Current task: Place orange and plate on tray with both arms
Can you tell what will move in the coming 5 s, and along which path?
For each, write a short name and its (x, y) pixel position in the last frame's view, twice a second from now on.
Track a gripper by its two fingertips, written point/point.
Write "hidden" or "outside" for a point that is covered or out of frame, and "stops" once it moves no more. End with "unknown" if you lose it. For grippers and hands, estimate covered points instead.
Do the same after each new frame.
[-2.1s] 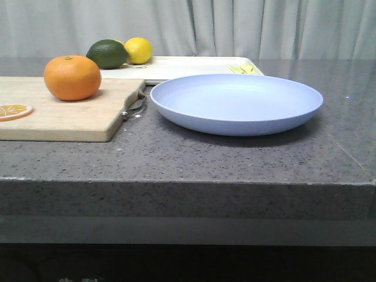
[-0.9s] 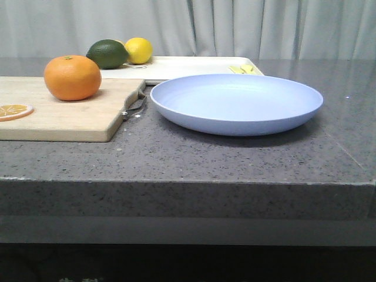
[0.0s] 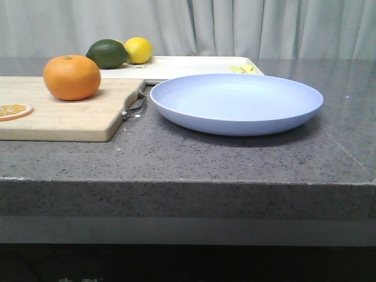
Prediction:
whole orange: (72, 78) (72, 78) (72, 78) (72, 78) (72, 78) (72, 78) (72, 78) (71, 78) (80, 72) (122, 42) (163, 37)
robot's left gripper: outside outside outside outside outside outside/(41, 47) (88, 96)/(131, 96) (100, 127)/(142, 126) (103, 130)/(139, 130) (122, 99)/(155, 98) (223, 94)/(261, 95)

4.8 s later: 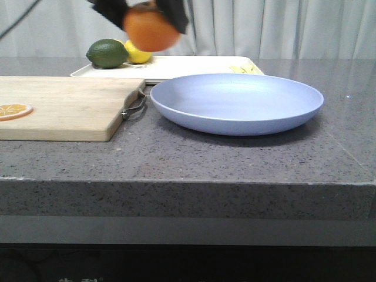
whole orange: (152, 28) (181, 51) (210, 75) (223, 85) stops
robot's left gripper: (185, 79)/(221, 78) (250, 123)/(288, 127) (250, 122)/(295, 127) (251, 93)/(299, 101) (251, 65)/(269, 67) (183, 68)/(183, 68) (23, 84)/(24, 84) outside outside stops
robot's right gripper: outside outside outside outside outside outside outside outside outside (332, 60)/(368, 70) (310, 95)/(335, 102)

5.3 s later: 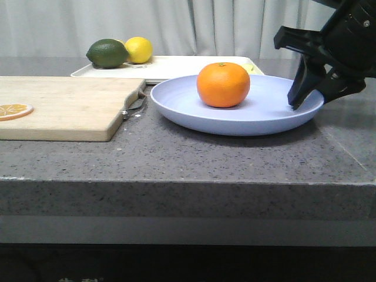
whole orange: (223, 85) (205, 70) (176, 31) (158, 9) (165, 26) (170, 41) (170, 48) (169, 54) stops
light blue plate: (237, 104) (222, 88) (192, 46) (169, 24) (173, 39) (176, 53) (177, 59) (178, 64) stops
robot's right gripper: (299, 97)/(318, 103) (297, 88)/(302, 90) (256, 16)/(260, 18) (219, 27)/(221, 29) (225, 57)/(227, 59) (227, 54)/(230, 55) (224, 52)/(234, 60) outside outside outside outside

